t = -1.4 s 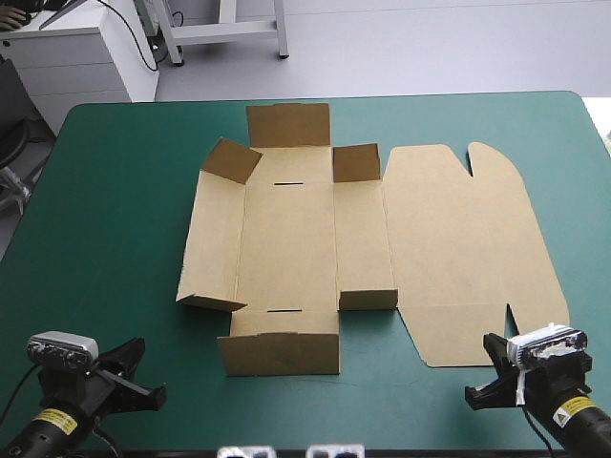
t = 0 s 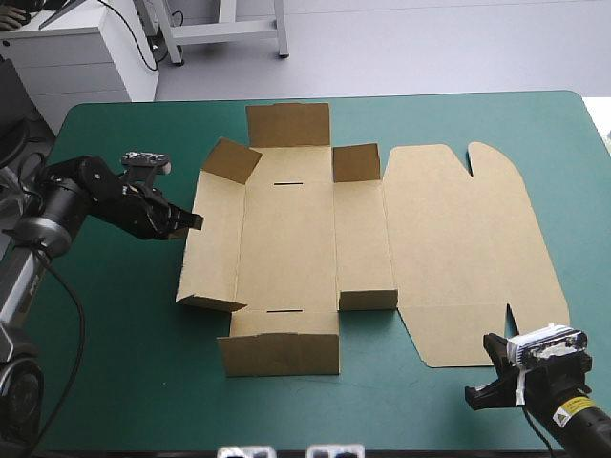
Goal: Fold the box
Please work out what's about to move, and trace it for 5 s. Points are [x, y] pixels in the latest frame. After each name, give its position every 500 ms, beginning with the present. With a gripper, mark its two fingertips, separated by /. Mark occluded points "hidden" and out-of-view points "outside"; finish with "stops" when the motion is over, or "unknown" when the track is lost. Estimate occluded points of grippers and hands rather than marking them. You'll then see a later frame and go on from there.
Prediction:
brown cardboard box: [363, 246] [363, 246] [363, 246] [363, 246] [364, 246] [361, 246] [365, 251] [342, 279] [341, 290] [339, 296] [330, 300]
left gripper: [186, 232]/[181, 238] [197, 240]/[187, 247] [207, 248]/[192, 255] [220, 253]/[199, 262] [234, 259]/[209, 266] [226, 258]/[213, 261] [222, 225]/[217, 224] [246, 178]/[243, 172] [270, 148]/[269, 151] [279, 137]/[279, 145] [271, 144]/[270, 152]

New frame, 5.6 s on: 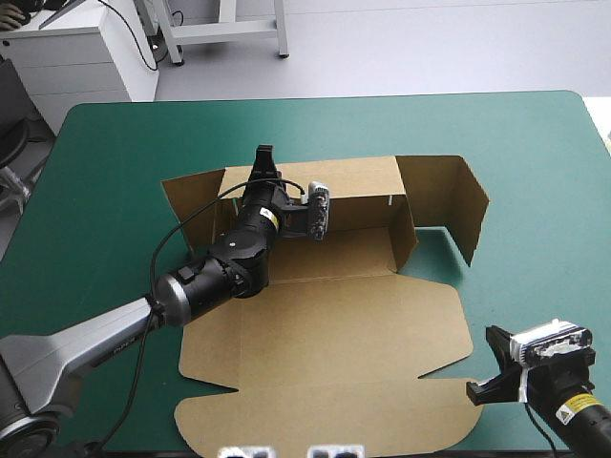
right gripper: [490, 328]/[473, 386] [483, 237]/[462, 285] [451, 150]/[424, 181] [440, 142]/[416, 158] [446, 161]/[427, 177] [439, 183]/[422, 198] [421, 214]/[411, 237] [406, 230]/[406, 255] [398, 237]/[401, 262] [398, 230]/[387, 261] [397, 224]/[376, 260]

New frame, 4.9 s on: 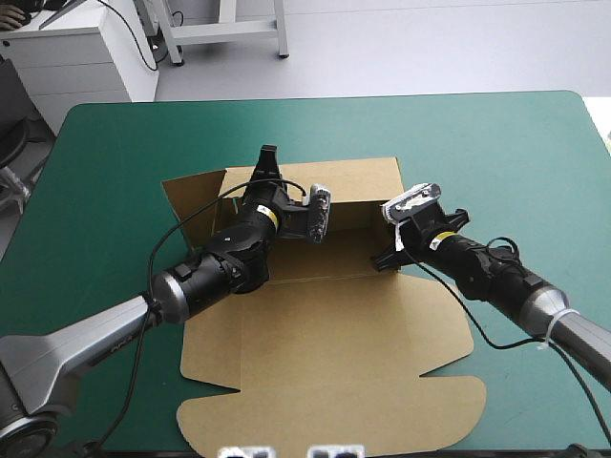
brown cardboard box: [320, 304] [327, 307] [334, 309] [339, 311] [338, 310] [344, 301] [355, 284] [367, 267] [374, 269] [378, 285] [382, 301]
left gripper: [269, 146]/[268, 154] [280, 161]/[278, 178] [290, 176]/[289, 203] [256, 162]/[272, 204] [144, 97]/[208, 164] [101, 89]/[176, 163] [118, 131]/[174, 198] [135, 173]/[172, 232] [143, 200]/[171, 255] [142, 213]/[171, 269] [141, 225]/[171, 281]
right gripper: [397, 224]/[376, 260] [396, 222]/[373, 259] [394, 221]/[370, 257] [392, 219]/[368, 254] [389, 217]/[366, 248] [393, 205]/[374, 231] [404, 186]/[389, 203] [415, 167]/[403, 175] [423, 167]/[413, 172] [427, 185]/[417, 191] [433, 198]/[421, 204]

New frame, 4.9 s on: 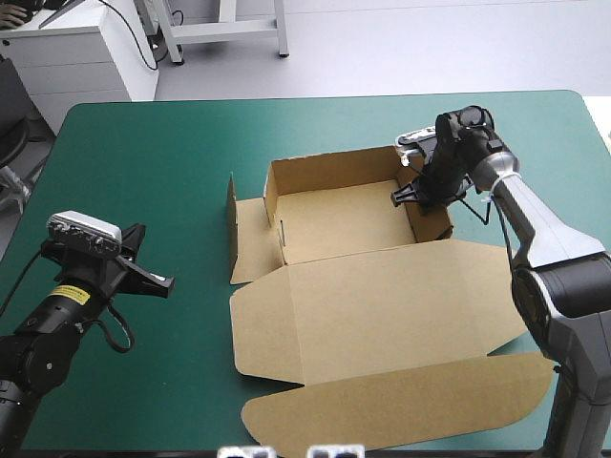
brown cardboard box: [382, 301] [382, 301] [382, 301] [382, 301] [383, 303] [393, 276] [414, 233] [416, 224] [414, 225] [411, 227] [408, 231]
left gripper: [141, 225]/[171, 281] [141, 225]/[171, 281] [141, 225]/[171, 281] [141, 225]/[171, 281] [141, 225]/[171, 281] [145, 226]/[174, 280] [151, 223]/[180, 271] [161, 199]/[189, 235] [189, 165]/[208, 188] [228, 153]/[236, 167] [263, 155]/[263, 163]
right gripper: [432, 201]/[421, 207] [442, 172]/[425, 180] [442, 172]/[422, 181] [435, 185]/[418, 193] [431, 186]/[421, 193] [458, 158]/[449, 163] [502, 125]/[494, 129] [511, 118]/[503, 122] [508, 118]/[500, 122] [505, 119]/[497, 123] [500, 121]/[493, 125]

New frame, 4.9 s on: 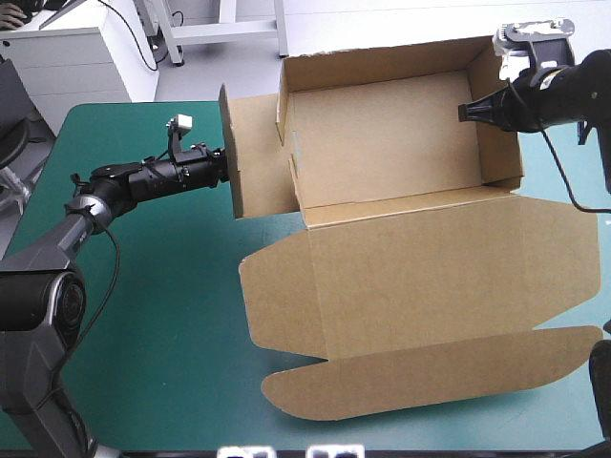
brown cardboard box: [407, 229] [412, 238] [417, 246] [416, 251] [413, 254] [399, 256] [398, 260] [408, 255] [407, 251] [403, 247] [405, 240]
left gripper: [262, 157]/[262, 165] [268, 145]/[268, 152] [275, 133]/[275, 140] [286, 138]/[286, 145] [299, 148]/[298, 154] [292, 156]/[290, 162] [292, 168]/[289, 173] [301, 169]/[298, 175] [293, 165]/[291, 171] [286, 160]/[286, 167] [298, 154]/[298, 160]
right gripper: [502, 120]/[495, 124] [493, 127]/[485, 131] [483, 133]/[475, 137] [473, 137]/[466, 140] [463, 139]/[456, 143] [448, 142]/[440, 145] [439, 141]/[431, 145] [441, 129]/[434, 133] [442, 126]/[434, 130] [443, 124]/[436, 128] [448, 122]/[440, 126]

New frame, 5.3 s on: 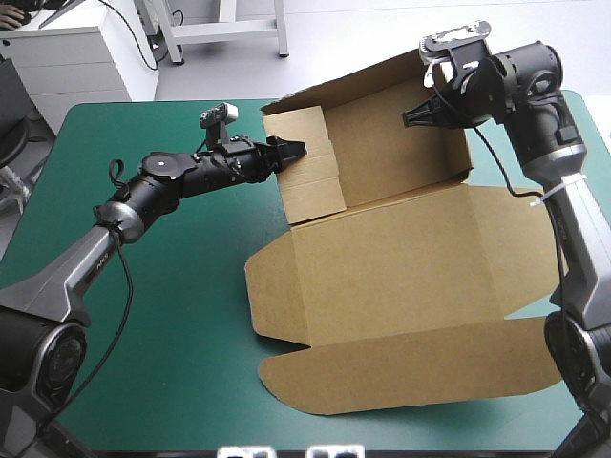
brown cardboard box: [403, 235] [396, 233] [342, 270] [344, 277] stops
left gripper: [305, 148]/[303, 155] [284, 151]/[280, 159] [249, 180]/[242, 183] [261, 194]/[245, 196] [271, 202]/[248, 203] [268, 186]/[245, 187] [266, 169]/[241, 171] [239, 150]/[225, 158] [177, 127]/[190, 150] [122, 215]/[145, 261] [100, 302]/[124, 370]
right gripper: [449, 120]/[441, 124] [444, 121]/[436, 125] [399, 162]/[391, 165] [396, 175]/[382, 181] [394, 184]/[376, 192] [397, 173]/[378, 181] [401, 162]/[380, 171] [409, 144]/[387, 155] [424, 117]/[399, 132] [420, 137]/[400, 147] [400, 166]/[381, 175]

